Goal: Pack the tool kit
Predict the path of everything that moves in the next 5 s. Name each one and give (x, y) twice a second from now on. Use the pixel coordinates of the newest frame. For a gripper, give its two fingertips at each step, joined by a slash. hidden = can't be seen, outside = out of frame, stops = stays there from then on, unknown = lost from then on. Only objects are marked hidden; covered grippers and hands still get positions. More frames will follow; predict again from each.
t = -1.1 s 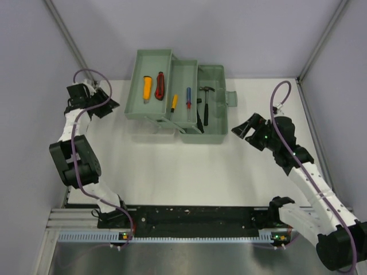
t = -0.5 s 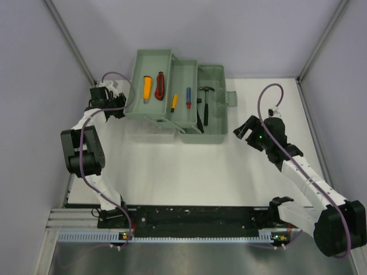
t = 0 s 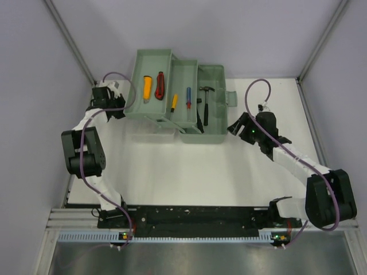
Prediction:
green toolbox with clear lid: (177, 97) (176, 97) (179, 99) (183, 102) (183, 103) (184, 103) (190, 109) (191, 112) stops
robot's left gripper: (133, 112)/(133, 112) (126, 102)/(126, 102) (135, 92)/(135, 92) (148, 85)/(148, 85) (154, 89)/(154, 89) (172, 89)/(182, 90) (206, 96)/(223, 102) (195, 84)/(214, 90) (158, 102)/(174, 101) (162, 107)/(177, 104) (162, 107)/(177, 104)
robot's right gripper: (229, 128)/(240, 134) (234, 122)/(243, 128) (224, 128)/(232, 132) (219, 131)/(227, 136) (215, 134)/(223, 139) (214, 135)/(222, 140) (214, 136)/(221, 141) (228, 138)/(234, 145) (225, 127)/(226, 133) (218, 113)/(217, 119) (216, 110)/(214, 117)

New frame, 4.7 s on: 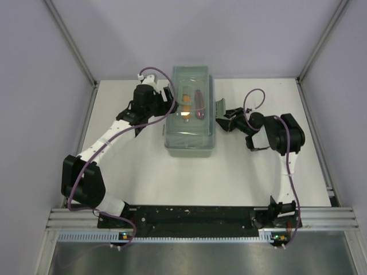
robot's left gripper: (162, 107)/(177, 104) (163, 108)/(177, 104) (162, 108)/(177, 105) (162, 108)/(177, 105) (161, 107)/(176, 104) (142, 90)/(156, 86) (153, 107)/(158, 106) (163, 112)/(166, 111) (166, 113)/(168, 111) (156, 114)/(161, 110) (125, 119)/(142, 111)
robot's right gripper: (216, 111)/(215, 118) (218, 109)/(215, 117) (215, 107)/(214, 114) (214, 109)/(215, 116) (217, 116)/(222, 123) (235, 114)/(238, 115) (223, 117)/(223, 117) (214, 117)/(214, 117) (209, 117)/(209, 117) (229, 120)/(230, 120) (256, 118)/(276, 126)

